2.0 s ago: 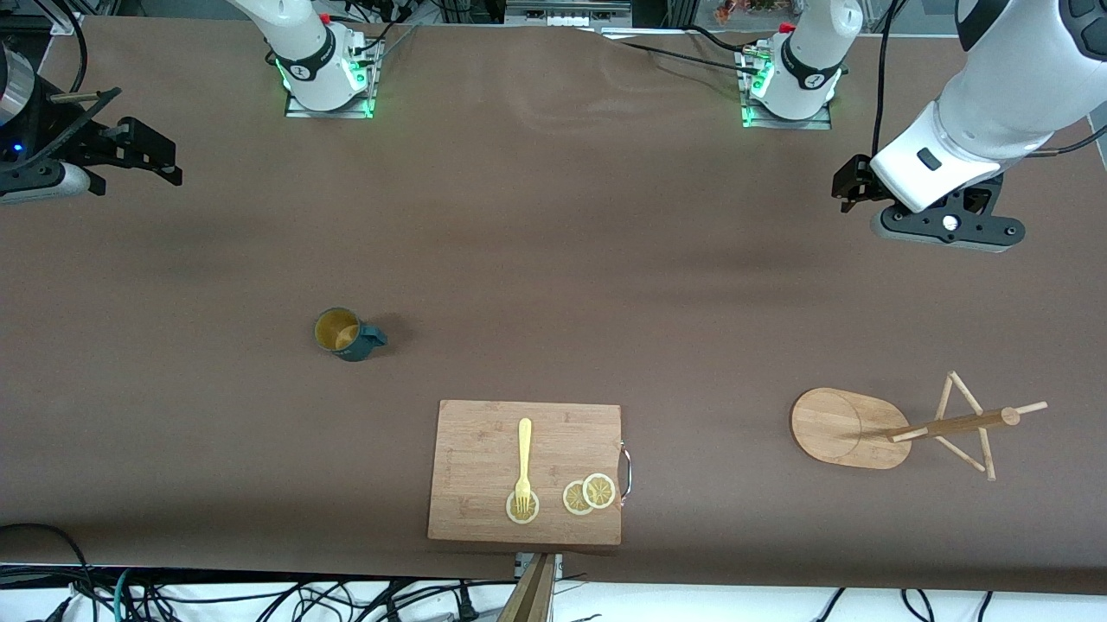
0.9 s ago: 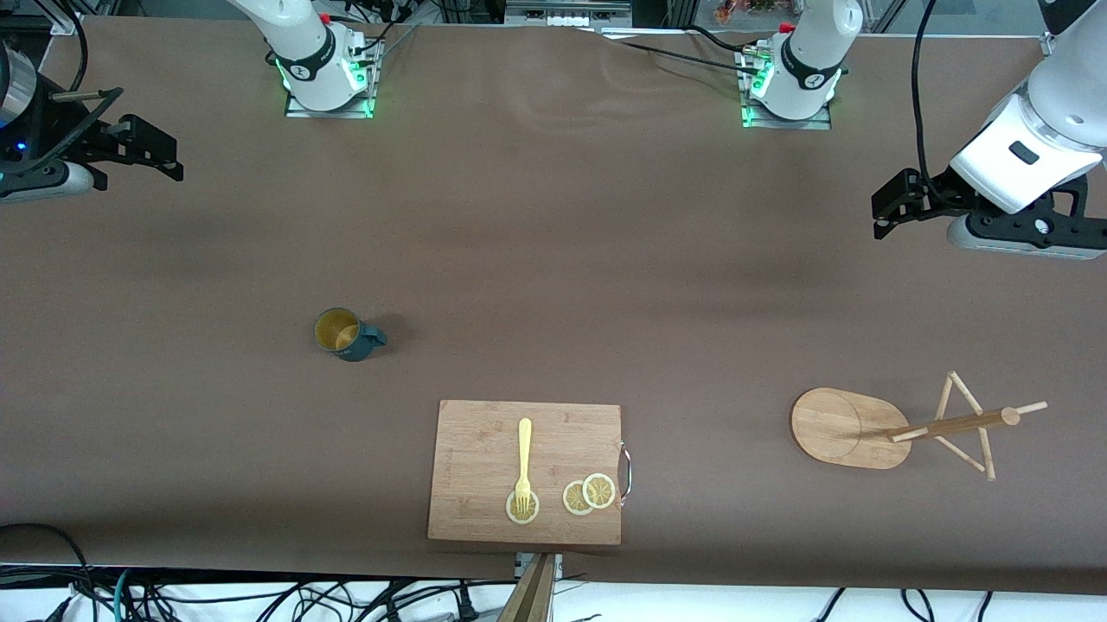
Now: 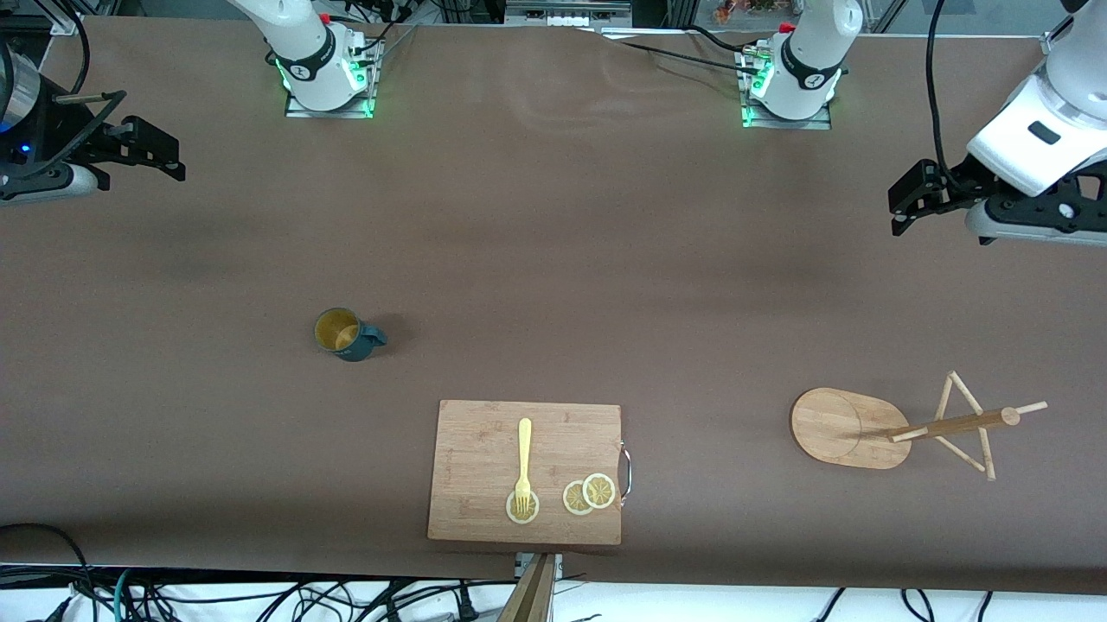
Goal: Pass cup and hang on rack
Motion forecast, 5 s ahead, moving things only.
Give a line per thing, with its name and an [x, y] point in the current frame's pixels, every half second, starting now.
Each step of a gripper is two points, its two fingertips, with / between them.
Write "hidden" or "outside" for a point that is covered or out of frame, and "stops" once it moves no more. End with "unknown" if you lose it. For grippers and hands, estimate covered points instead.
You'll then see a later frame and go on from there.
teal mug with yellow interior: [348, 333] [348, 333] [348, 333] [348, 333] [348, 333] [348, 333] [408, 325] [533, 290] [620, 260] [636, 255] [638, 256]
robot's left gripper: [897, 228]/[976, 236] [904, 209]/[980, 217] [897, 198]/[971, 208] [890, 205]/[962, 215] [892, 206]/[964, 217] [889, 209]/[960, 220] [887, 212]/[957, 223] [843, 211]/[904, 234] [843, 215]/[888, 255] [836, 232]/[853, 286] [793, 236]/[794, 290]
robot's right gripper: [111, 183]/[180, 175] [141, 205]/[205, 197] [206, 264]/[261, 256] [259, 323]/[309, 317] [281, 336]/[325, 331] [308, 332]/[329, 330] [367, 328]/[369, 328] [502, 287]/[504, 287] [604, 248]/[606, 248] [613, 248]/[615, 248] [611, 251]/[616, 251]

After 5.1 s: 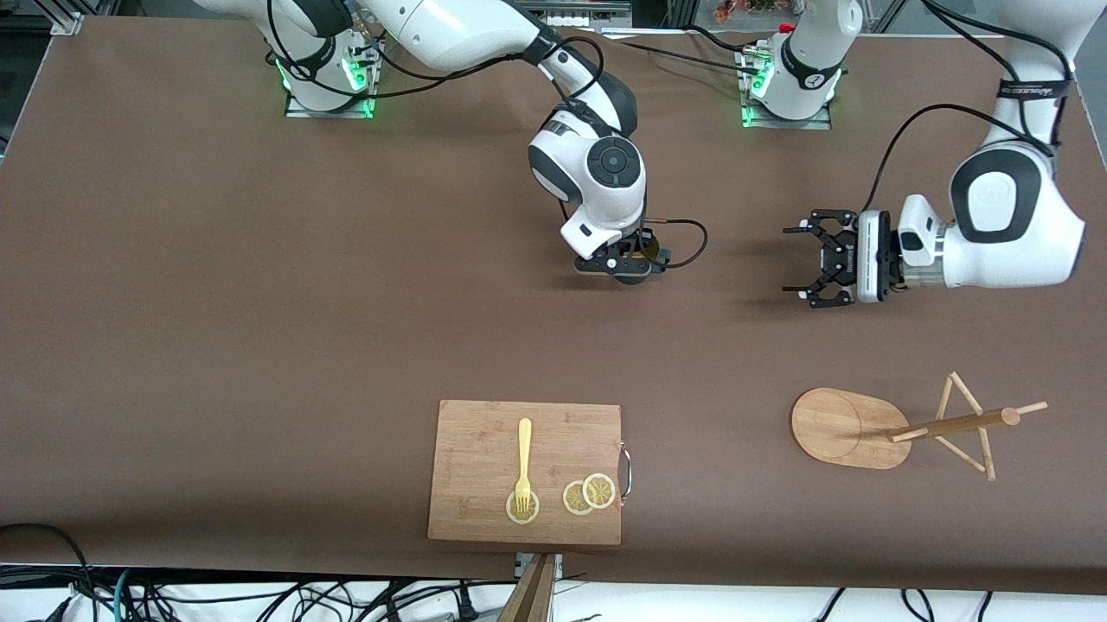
teal mug with yellow interior: [638, 256] [638, 256] [638, 256] [645, 258] [654, 260] [686, 262] [804, 262] [858, 291] [911, 320] [930, 336] [944, 350]
robot's left gripper: [784, 235]/[784, 287] [740, 240]/[738, 288] [684, 231]/[681, 275] [658, 234]/[657, 270] [654, 249]/[654, 259] [695, 257]/[695, 268] [835, 241]/[835, 253] [905, 255]/[903, 264] [943, 302]/[938, 307] [952, 332]/[945, 334] [973, 337]/[966, 336]
robot's right gripper: [607, 252]/[619, 253] [567, 254]/[616, 259] [406, 296]/[461, 309] [307, 283]/[365, 295] [194, 229]/[254, 236] [151, 175]/[215, 178] [126, 182]/[192, 184] [129, 190]/[195, 192] [121, 195]/[188, 197] stops

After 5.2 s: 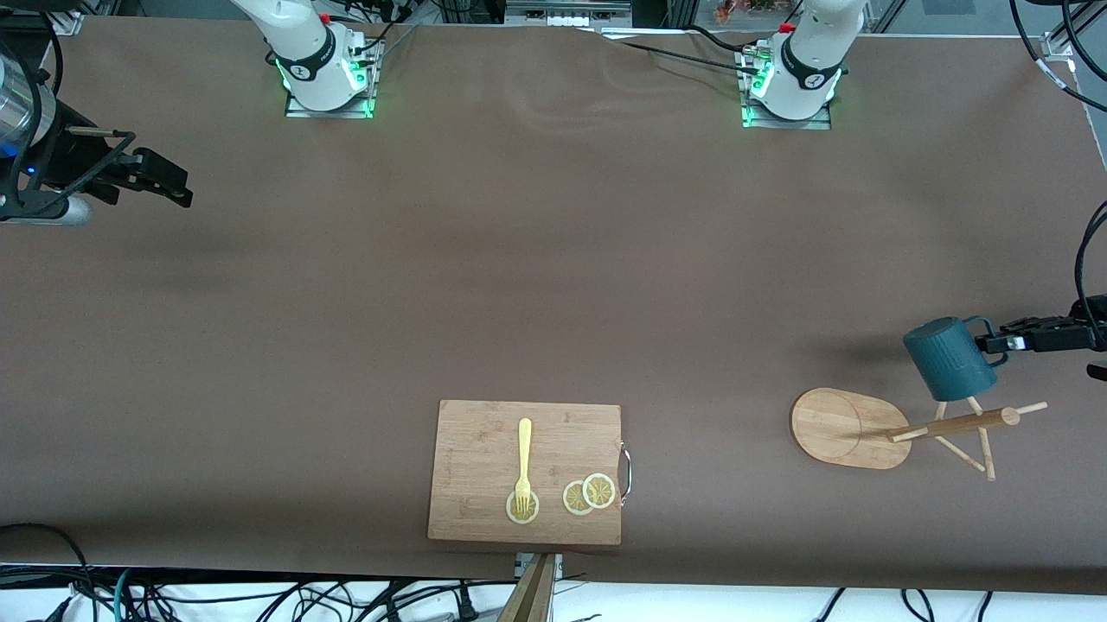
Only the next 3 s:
teal mug with yellow interior: [951, 358] [960, 380] [948, 384] stops
robot's left gripper: [985, 346]/[978, 344] [993, 368]/[986, 366] [1005, 372]/[984, 364] [1007, 342]/[1028, 344] [970, 310]/[1035, 328] [920, 255]/[995, 277] [905, 212]/[978, 220]

